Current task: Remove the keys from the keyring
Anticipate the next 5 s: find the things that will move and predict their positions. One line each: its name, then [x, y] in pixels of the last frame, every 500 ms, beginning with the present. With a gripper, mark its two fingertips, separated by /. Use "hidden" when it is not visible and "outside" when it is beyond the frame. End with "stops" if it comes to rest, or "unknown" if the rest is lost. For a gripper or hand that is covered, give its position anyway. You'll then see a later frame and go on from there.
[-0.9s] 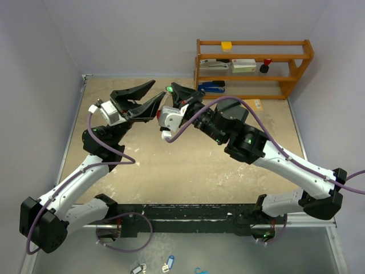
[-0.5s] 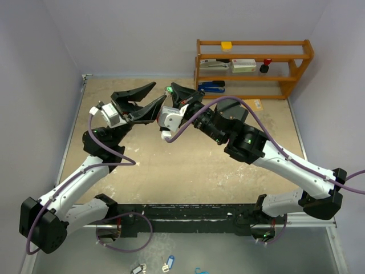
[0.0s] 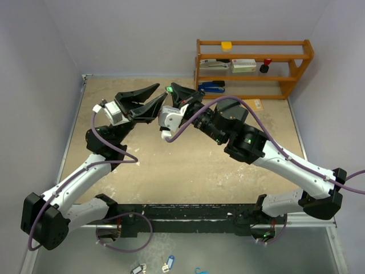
metal keyring with red handle: [165, 107] [166, 106] [166, 106] [166, 107] [165, 107] [165, 107] [164, 106] [163, 104] [161, 102] [160, 102] [155, 104]
key with green tag: [169, 90] [169, 89] [169, 89] [168, 90] [167, 90] [167, 90] [167, 90] [167, 88] [166, 87] [165, 89] [160, 90]
robot's left gripper: [159, 84]/[166, 92] [160, 82]/[166, 89] [162, 81]/[169, 91] [158, 86]/[166, 97] [153, 87]/[163, 98] [156, 84]/[165, 93] [159, 82]/[166, 89] [166, 86]/[168, 88] [161, 82]/[162, 82] [156, 78]/[157, 79] [151, 82]/[152, 82]
robot's right gripper: [171, 84]/[171, 84] [170, 84]/[171, 84] [170, 85]/[170, 84] [169, 85]/[169, 85] [168, 85]/[169, 85] [168, 86]/[168, 85] [168, 86]/[168, 86] [168, 84]/[168, 84] [168, 83]/[168, 82] [168, 85]/[168, 85] [161, 88]/[161, 87]

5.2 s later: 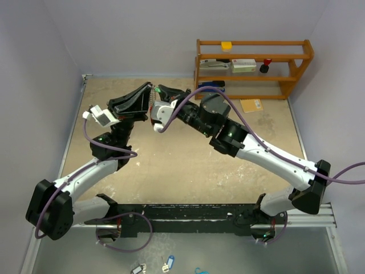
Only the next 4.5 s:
metal keyring with red handle: [152, 105] [149, 104] [153, 107] [157, 122] [162, 129] [167, 134] stops
key with green tag: [157, 90] hidden hidden hidden hidden hidden hidden [201, 127] stops
robot's left gripper: [149, 82]/[150, 83] [144, 81]/[145, 81] [145, 84]/[145, 84] [156, 108]/[156, 109] [160, 108]/[160, 109] [159, 117]/[159, 117] [155, 115]/[165, 116] [145, 115]/[159, 115] [128, 118]/[146, 115] [118, 118]/[136, 113]
robot's right gripper: [159, 86]/[159, 85] [157, 90]/[157, 89] [185, 83]/[185, 83] [200, 108]/[200, 108] [201, 127]/[202, 127] [199, 132]/[199, 131] [194, 130]/[200, 127] [197, 120]/[204, 116] [235, 106]/[247, 105] [239, 108]/[254, 108]

